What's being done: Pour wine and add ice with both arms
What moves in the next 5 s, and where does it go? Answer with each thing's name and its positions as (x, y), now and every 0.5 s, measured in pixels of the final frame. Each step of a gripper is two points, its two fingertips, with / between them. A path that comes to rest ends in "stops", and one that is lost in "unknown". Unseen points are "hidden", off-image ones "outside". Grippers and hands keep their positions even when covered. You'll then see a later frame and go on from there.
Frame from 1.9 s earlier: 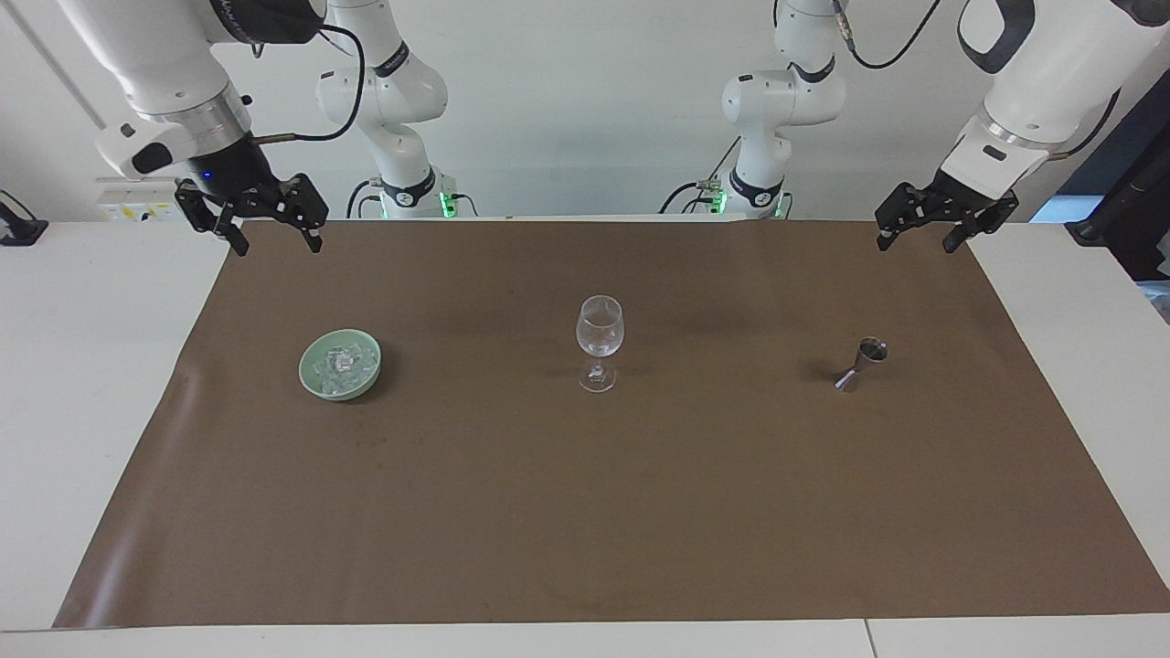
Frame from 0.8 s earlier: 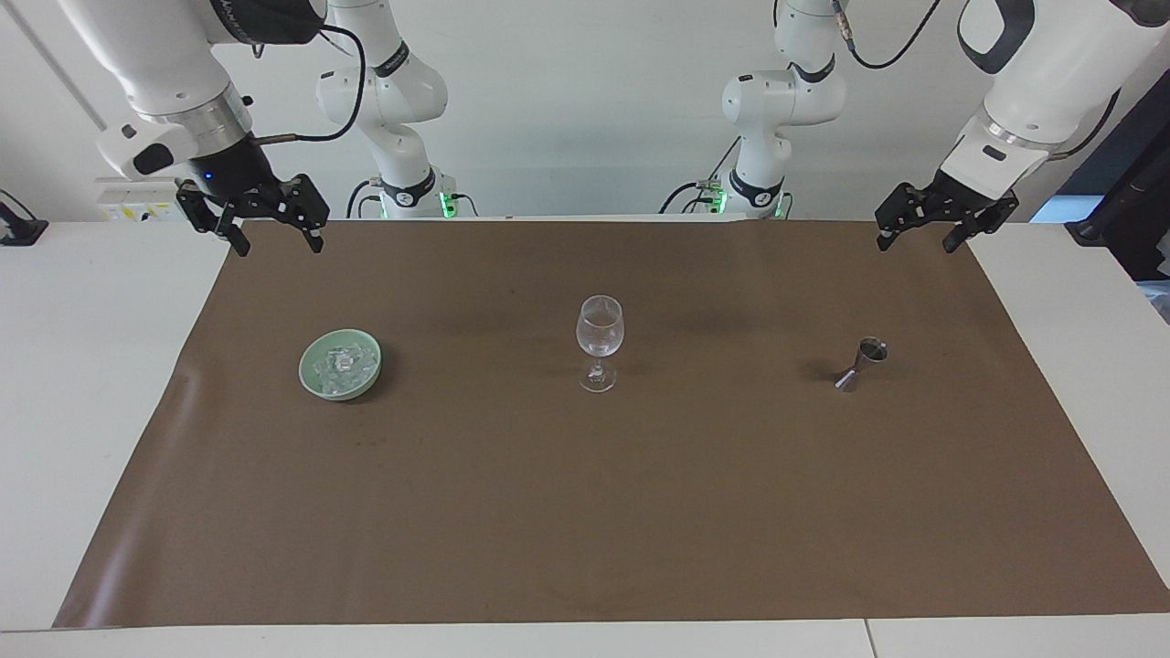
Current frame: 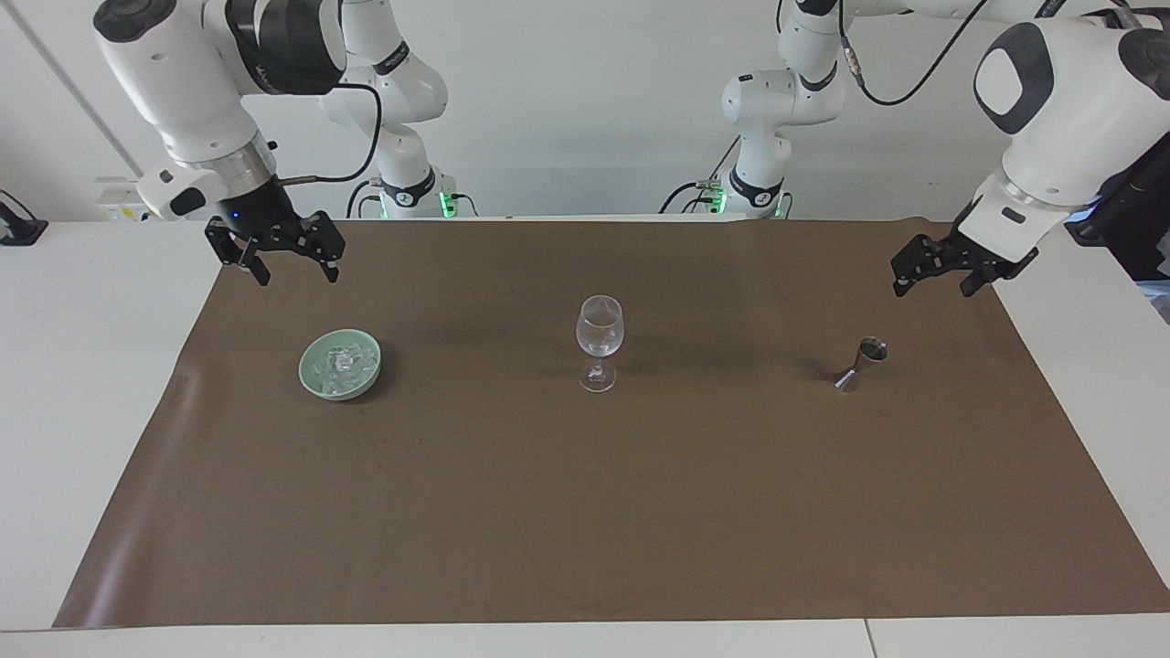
robot's left gripper: (903, 295)/(966, 294) (909, 334)/(964, 328) (902, 310)/(934, 292) (913, 343)/(916, 303) (973, 380)/(955, 333) (929, 362)/(911, 320) (903, 367)/(875, 328) (893, 375)/(858, 339) (873, 382)/(838, 346) stops
robot's right gripper: (270, 283)/(333, 280) (292, 329)/(349, 325) (305, 355)/(356, 351) (308, 360)/(349, 356) (318, 365)/(352, 361) (322, 364)/(352, 361) (326, 363)/(353, 360) (327, 365)/(351, 363) stops

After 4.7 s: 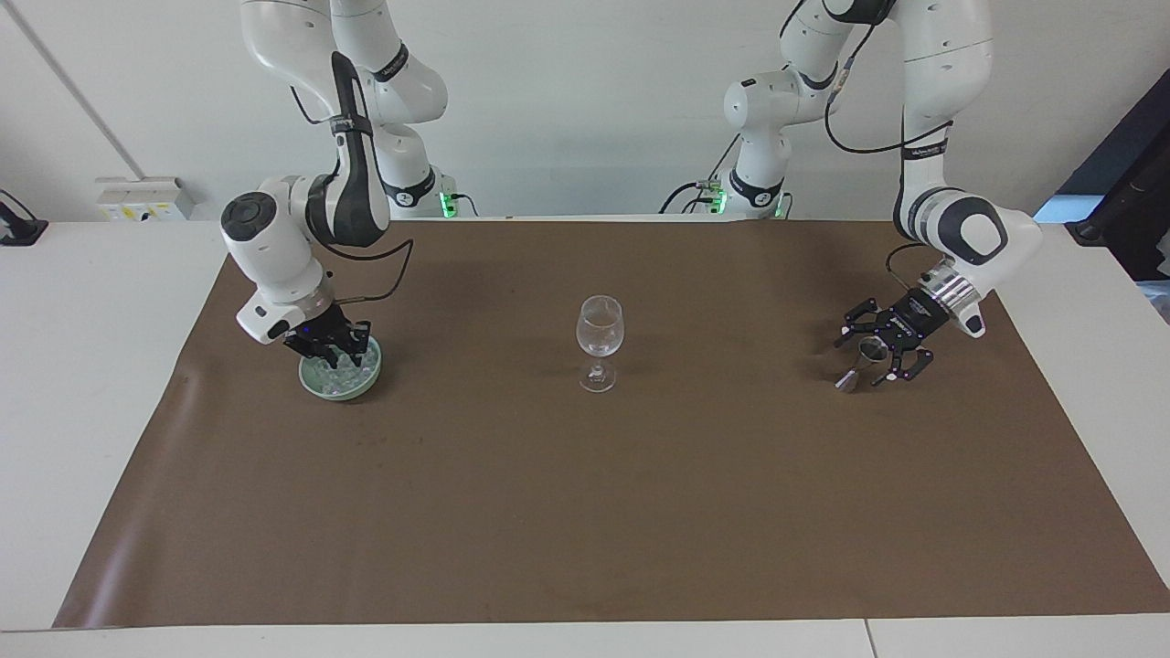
metal jigger: (861, 364) (861, 364) (861, 364) (860, 356) (862, 342) (836, 315) (768, 286) (703, 282) (663, 291) (650, 296) (647, 300)
clear ice cube: (342, 360) (342, 360) (340, 362) (338, 358) (332, 348) (316, 296) (303, 276) (299, 274) (308, 273) (343, 279) (369, 281)
robot's left gripper: (875, 385)/(839, 349) (872, 387)/(837, 352) (860, 382)/(843, 366) (858, 379)/(849, 371) (866, 364)/(856, 355) (841, 334)/(831, 324) (768, 298)/(761, 287) (699, 296)/(694, 285) (667, 308)/(662, 298) (653, 313)/(651, 303) (650, 311)/(648, 301)
robot's right gripper: (335, 365)/(357, 363) (334, 364)/(355, 362) (334, 364)/(351, 363) (337, 365)/(350, 364) (326, 358)/(341, 357) (314, 291)/(331, 288) (295, 278)/(314, 275) (292, 272)/(310, 269) (303, 273)/(321, 270) (337, 281)/(355, 278) (364, 282)/(381, 279)

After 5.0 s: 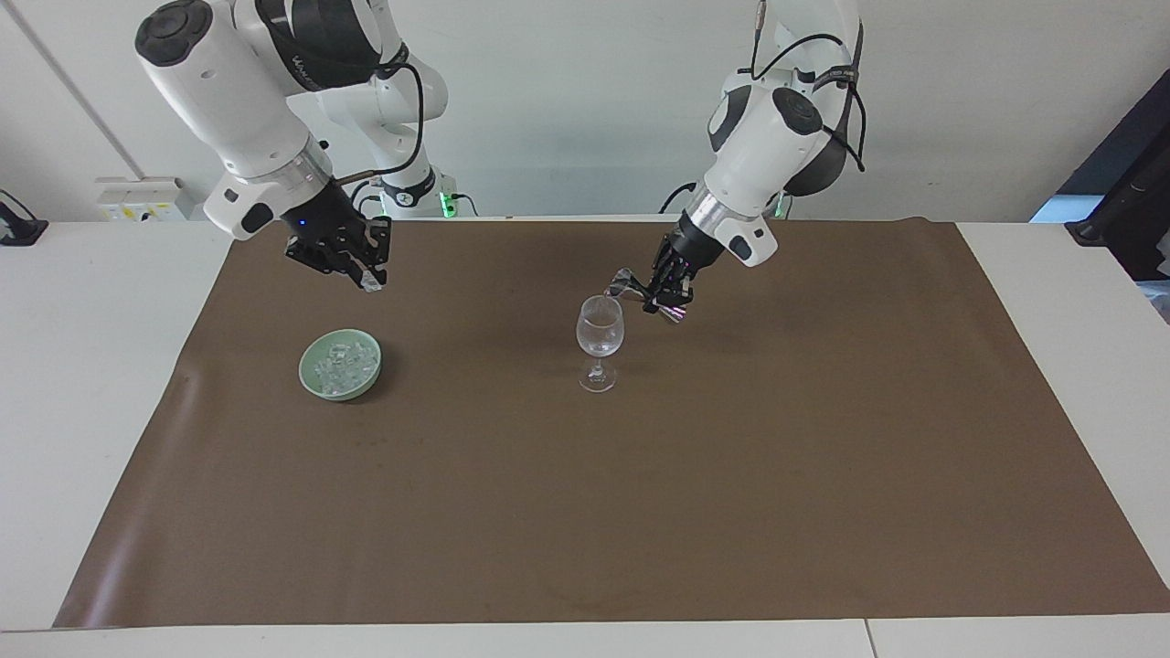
metal jigger: (647, 300) (650, 305) (649, 306) (643, 304) (640, 303) (641, 306) (640, 305) (647, 307) (708, 322) (824, 339) (861, 357)
clear ice cube: (369, 281) (384, 283) (396, 285) (420, 284) (433, 284) (441, 285) (450, 284) (464, 282) (514, 281) (584, 293) (599, 298)
robot's left gripper: (649, 311)/(648, 301) (655, 318)/(654, 309) (650, 319)/(651, 311) (646, 319)/(648, 311) (640, 316)/(644, 309) (646, 320)/(650, 314) (642, 318)/(646, 312) (647, 319)/(648, 311) (707, 339)/(704, 329) (827, 357)/(820, 346) (862, 377)/(853, 366)
robot's right gripper: (365, 282)/(382, 279) (384, 283)/(400, 280) (388, 288)/(404, 285) (421, 284)/(436, 282) (431, 284)/(446, 282) (432, 285)/(447, 283) (447, 284)/(462, 282) (460, 281)/(475, 280) (507, 281)/(522, 280) (581, 294)/(597, 292) (590, 301)/(605, 299)

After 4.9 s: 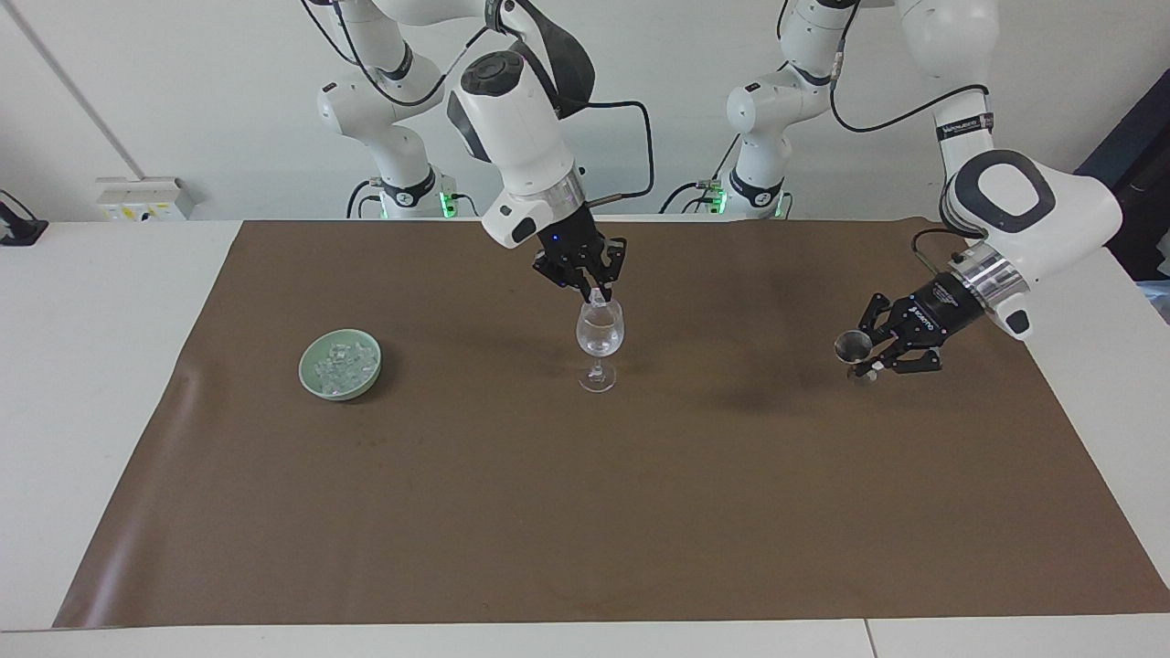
metal jigger: (857, 355) (872, 363) (877, 372) stops
clear ice cube: (598, 298) (603, 298) (602, 300) (601, 301) (600, 326) (600, 340) stops
robot's left gripper: (858, 373)/(850, 362) (870, 379)/(862, 369) (876, 388)/(867, 378) (874, 390)/(866, 381) (873, 389)/(865, 380) (885, 393)/(861, 367) (902, 387)/(875, 350) (930, 379)/(925, 343) (957, 363)/(964, 329) (949, 334)/(982, 315) (907, 301)/(960, 293)
robot's right gripper: (592, 299)/(607, 298) (597, 301)/(612, 299) (596, 303)/(611, 301) (596, 304)/(612, 302) (593, 304)/(615, 301) (584, 298)/(608, 296) (481, 291)/(517, 289) (318, 272)/(385, 270) (215, 238)/(280, 239) (214, 237)/(277, 239) (208, 246)/(272, 249)

